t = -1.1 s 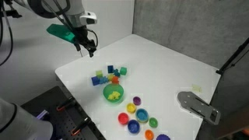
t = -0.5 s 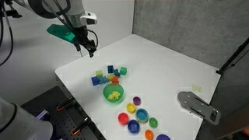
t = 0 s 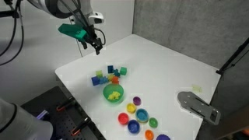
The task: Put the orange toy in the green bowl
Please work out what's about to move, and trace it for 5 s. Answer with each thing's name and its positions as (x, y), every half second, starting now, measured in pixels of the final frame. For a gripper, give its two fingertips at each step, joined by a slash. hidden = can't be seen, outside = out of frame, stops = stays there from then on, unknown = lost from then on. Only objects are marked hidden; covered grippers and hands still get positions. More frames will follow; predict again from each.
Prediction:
orange toy: (115, 80) (115, 80) (115, 80) (115, 81) (115, 81) (115, 81) (117, 81) (119, 81) (117, 79) (113, 83) (113, 89)
gripper: (98, 54)/(86, 49) (107, 60)/(97, 55) (113, 71)/(104, 66) (115, 75)/(108, 70) (117, 79)/(110, 74) (116, 81)/(112, 78) (116, 81)/(115, 79) (118, 79)/(117, 78) (115, 78)/(114, 77) (111, 81)/(110, 80) (112, 85)/(108, 78)

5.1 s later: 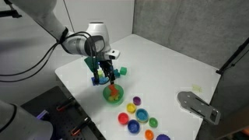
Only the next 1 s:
gripper: (112, 84)/(107, 78) (111, 79)/(103, 72) (106, 71)/(96, 64)

